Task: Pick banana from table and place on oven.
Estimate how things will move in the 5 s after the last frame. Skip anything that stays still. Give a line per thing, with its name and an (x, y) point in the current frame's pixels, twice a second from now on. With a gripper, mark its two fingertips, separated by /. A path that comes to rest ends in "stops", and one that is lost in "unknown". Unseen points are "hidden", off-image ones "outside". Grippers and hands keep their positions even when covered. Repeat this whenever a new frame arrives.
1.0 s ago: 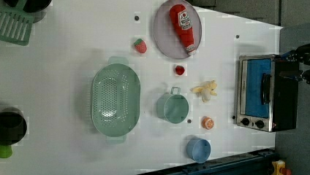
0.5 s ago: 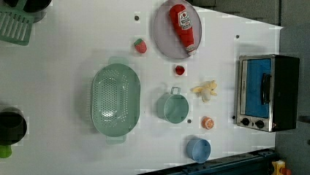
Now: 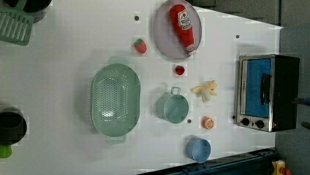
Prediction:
peeled toy banana: (205, 90) (205, 90) (205, 90) (206, 89) (207, 87) (218, 86) (253, 85) (300, 79) (306, 81) (302, 91) (295, 94)
black robot gripper: (293, 101)/(301, 124) (232, 94)/(252, 116) (213, 86)/(226, 104) (204, 84)/(213, 97) (202, 84)/(208, 93) (209, 86)/(214, 92) (245, 86)/(251, 93) (297, 78)/(301, 88) (304, 80)/(308, 88) (298, 89)/(303, 97) (295, 89)/(300, 99)

